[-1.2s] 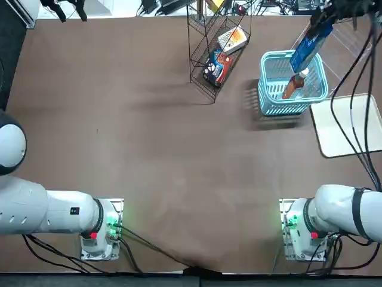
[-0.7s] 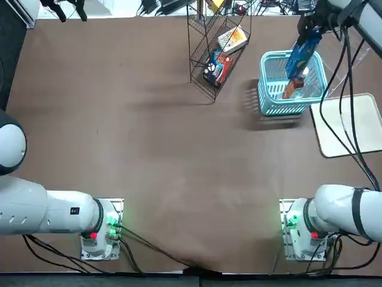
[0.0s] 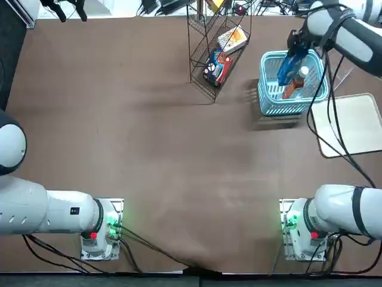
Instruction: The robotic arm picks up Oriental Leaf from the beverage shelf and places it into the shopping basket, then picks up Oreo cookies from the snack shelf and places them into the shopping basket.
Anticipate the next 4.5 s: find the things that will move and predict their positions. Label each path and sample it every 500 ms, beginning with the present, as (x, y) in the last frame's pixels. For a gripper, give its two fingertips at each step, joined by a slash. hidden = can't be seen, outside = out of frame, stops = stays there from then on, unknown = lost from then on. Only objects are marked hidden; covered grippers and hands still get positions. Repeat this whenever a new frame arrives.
blue Oreo cookie box: (292, 66) (286, 73) (280, 80) (279, 84) stops
right gripper: (289, 56)/(303, 54) (283, 65)/(296, 63) (276, 73)/(289, 72) (273, 78)/(289, 77) (273, 74)/(289, 73) (277, 61)/(294, 60) (287, 48)/(306, 47) (305, 35)/(326, 34) (321, 27)/(342, 26) (327, 25)/(349, 25)

